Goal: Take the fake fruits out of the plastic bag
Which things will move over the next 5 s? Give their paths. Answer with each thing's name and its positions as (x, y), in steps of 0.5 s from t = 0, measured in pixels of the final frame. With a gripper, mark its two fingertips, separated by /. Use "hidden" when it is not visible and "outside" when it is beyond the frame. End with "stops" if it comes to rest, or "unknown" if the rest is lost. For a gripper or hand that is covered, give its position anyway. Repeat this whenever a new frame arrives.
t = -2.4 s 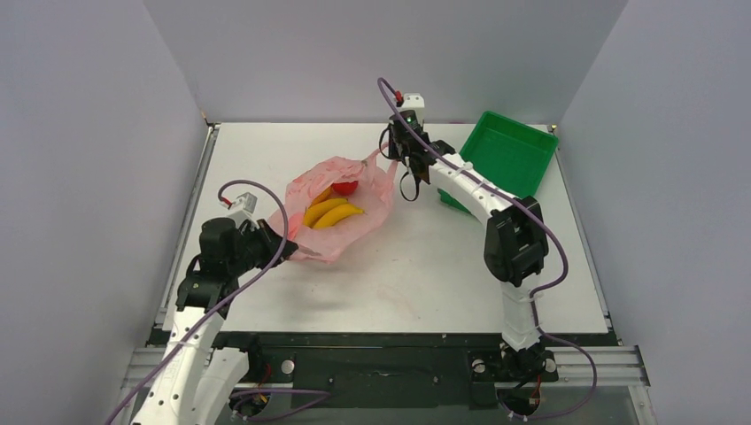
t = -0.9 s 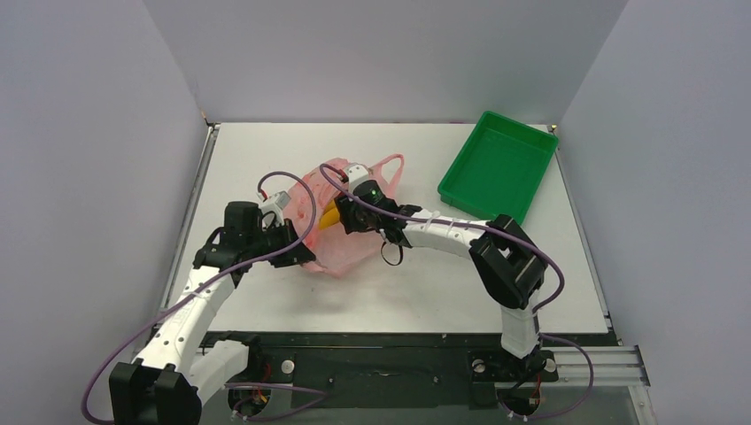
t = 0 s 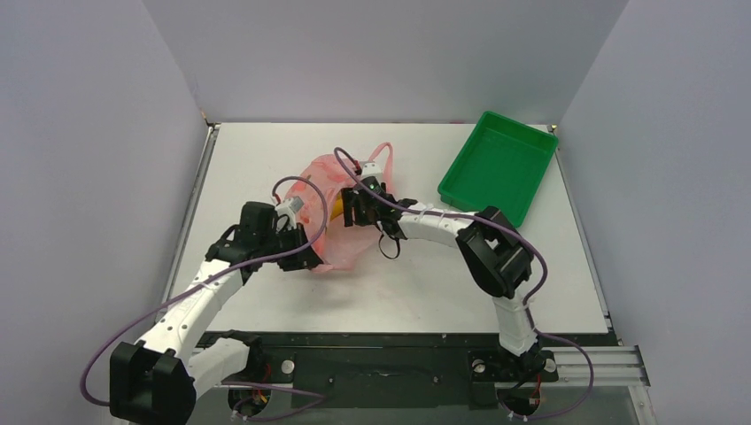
robot's left gripper: (323, 264)/(323, 264) (329, 264)/(329, 264) (327, 255)/(333, 253) (324, 253)/(333, 250) (325, 252)/(335, 249) (330, 254)/(342, 250) (333, 249)/(344, 244) (333, 244)/(346, 239) (342, 233)/(354, 230) (337, 231)/(337, 231) (308, 236)/(308, 236)
robot's right gripper: (346, 214)/(366, 212) (339, 198)/(344, 202) (334, 208)/(340, 212) (327, 198)/(334, 206) (327, 199)/(334, 208) (337, 206)/(342, 212) (331, 196)/(336, 201) (339, 198)/(344, 203) (340, 202)/(346, 207) (345, 205)/(351, 210) (351, 200)/(357, 201)

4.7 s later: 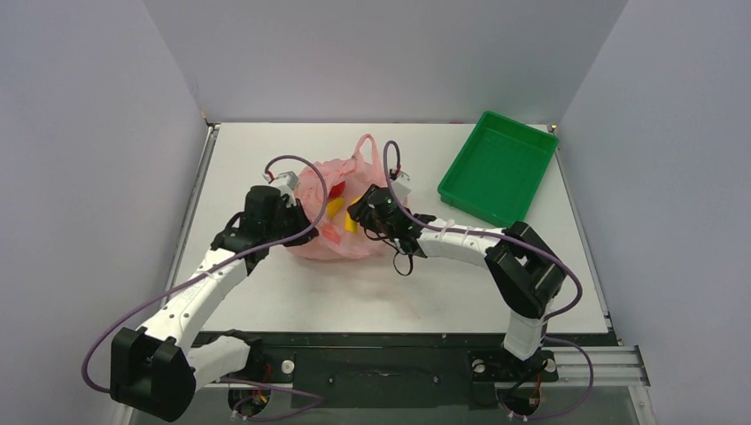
yellow banana: (353, 215) (345, 211) (364, 184) (415, 178) (467, 173) (477, 175) stops
robot's left gripper: (317, 232)/(317, 232) (310, 242)/(310, 242) (300, 240)/(300, 240) (294, 236)/(294, 236) (295, 234)/(295, 234) (296, 235)/(296, 235) (298, 236)/(298, 236) (299, 236)/(299, 236) (304, 238)/(304, 238) (309, 241)/(309, 241) (311, 242)/(311, 242)
robot's right gripper: (352, 209)/(358, 212) (338, 198)/(344, 199) (355, 174)/(361, 173) (480, 126)/(487, 131) (487, 157)/(492, 161) (468, 156)/(486, 171) (435, 148)/(456, 161) (357, 209)/(372, 211) (328, 219)/(338, 225) (320, 210)/(331, 221) (306, 208)/(312, 215)

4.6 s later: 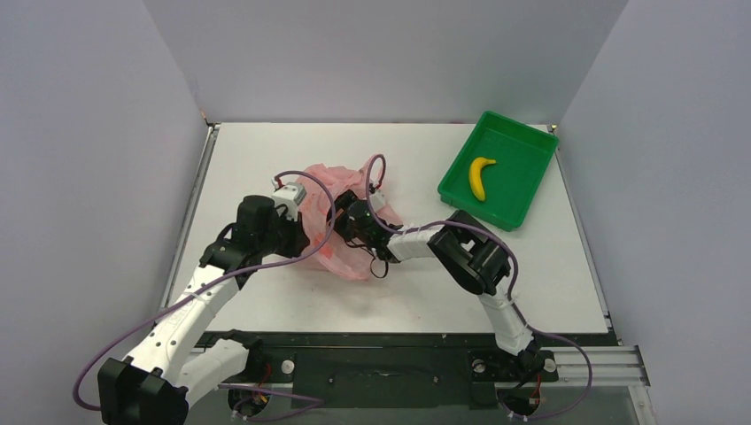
pink plastic bag: (343, 221) (338, 222) (344, 218) (345, 217) (344, 215) (354, 230) (348, 245) (347, 250) stops
yellow banana: hidden (326, 212) (323, 212) (318, 206) (329, 177) (329, 150) (405, 115) (444, 128) (471, 155) (499, 183) (506, 190)
red fake fruit: hidden hidden (338, 198) (340, 202) (359, 208) hidden (359, 231) hidden hidden hidden hidden
robot's left gripper: (309, 241)/(309, 241) (311, 242)/(311, 242) (299, 236)/(299, 236) (296, 234)/(296, 234) (297, 234)/(297, 234) (309, 237)/(309, 237) (290, 230)/(290, 230) (291, 233)/(291, 233) (303, 242)/(303, 242) stops
robot's right gripper: (317, 210)/(328, 222) (308, 210)/(310, 213) (323, 205)/(326, 207) (314, 208)/(318, 208) (334, 169)/(339, 168) (315, 137)/(320, 138) (394, 87)/(399, 90) (486, 136)/(491, 140) (500, 164)/(509, 169) (488, 161)/(507, 168) (398, 156)/(419, 159)

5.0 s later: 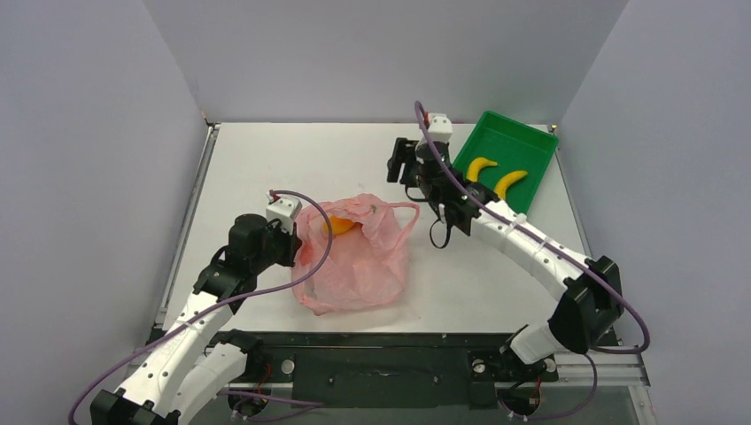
pink plastic bag: (351, 254) (351, 254) (353, 251) (352, 249) (351, 248) (352, 239) (354, 223) (344, 218) (340, 216) stops
robot's left gripper: (301, 241)/(301, 241) (301, 241)/(301, 241) (305, 243)/(305, 243) (305, 242)/(305, 242) (306, 239)/(306, 239) (306, 239)/(306, 239) (304, 236)/(304, 236) (311, 240)/(311, 240) (308, 239)/(308, 239) (298, 239)/(298, 239) (307, 234)/(318, 239)
robot's right gripper: (391, 162)/(412, 163) (358, 247)/(377, 238) (352, 244)/(363, 241) (338, 239)/(348, 236) (334, 236)/(342, 233) (337, 216)/(350, 213) (346, 205)/(372, 201) (331, 189)/(357, 191) (331, 191)/(337, 191) (334, 185)/(334, 185) (317, 212)/(330, 210)

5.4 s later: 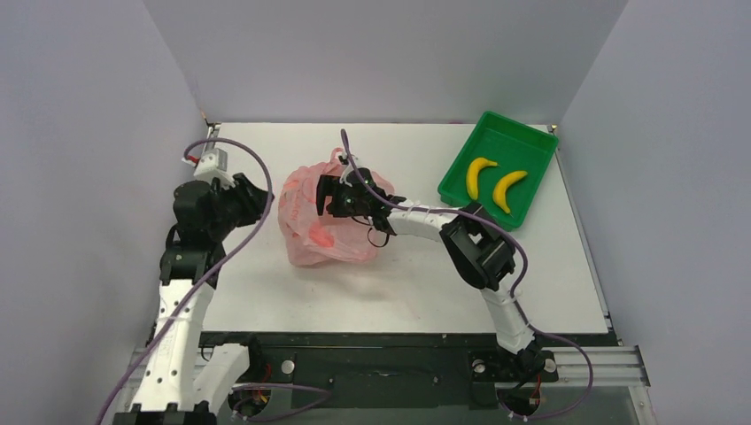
robot's left gripper: (262, 197)/(272, 194) (278, 208)/(283, 204) (300, 213)/(305, 209) (271, 204)/(281, 199) (312, 238)/(331, 233) (308, 237)/(324, 232) (288, 237)/(308, 232) (295, 238)/(299, 237) (311, 247)/(311, 247) (317, 255)/(317, 255) (322, 257)/(322, 257)
robot's right gripper: (304, 207)/(323, 208) (299, 207)/(317, 213) (296, 204)/(309, 209) (315, 205)/(315, 205) (327, 201)/(327, 201) (328, 205)/(331, 205) (340, 242)/(341, 242) (325, 234)/(330, 235) (318, 204)/(329, 208) (315, 207)/(331, 212) (303, 204)/(321, 209)

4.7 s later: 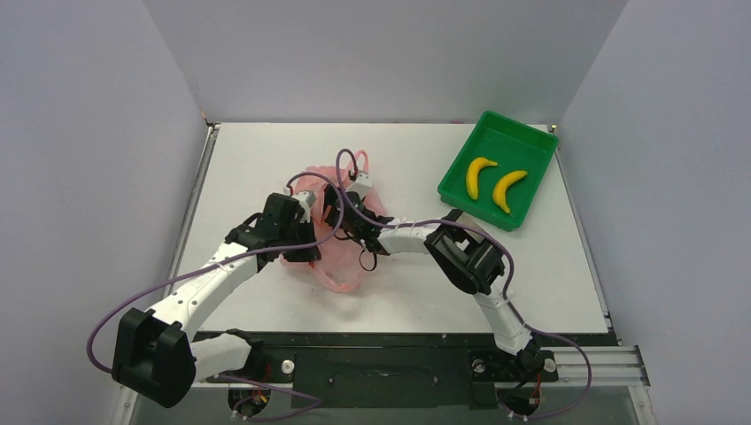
orange-yellow mango: hidden hidden hidden (335, 214) (341, 224) (388, 205) (468, 179) (480, 184) (485, 189) stops
robot's left gripper: (320, 257)/(320, 257) (324, 257)/(324, 257) (305, 255)/(305, 255) (298, 251)/(298, 251) (293, 244)/(293, 244) stops
robot's right gripper: (312, 206)/(330, 211) (294, 203)/(310, 207) (323, 196)/(335, 199) (323, 214)/(334, 216) (325, 228)/(336, 227) (369, 203)/(382, 200) (465, 174)/(477, 182) (484, 173)/(498, 179) (482, 177)/(503, 183) (435, 174)/(454, 178) (354, 227)/(363, 224)

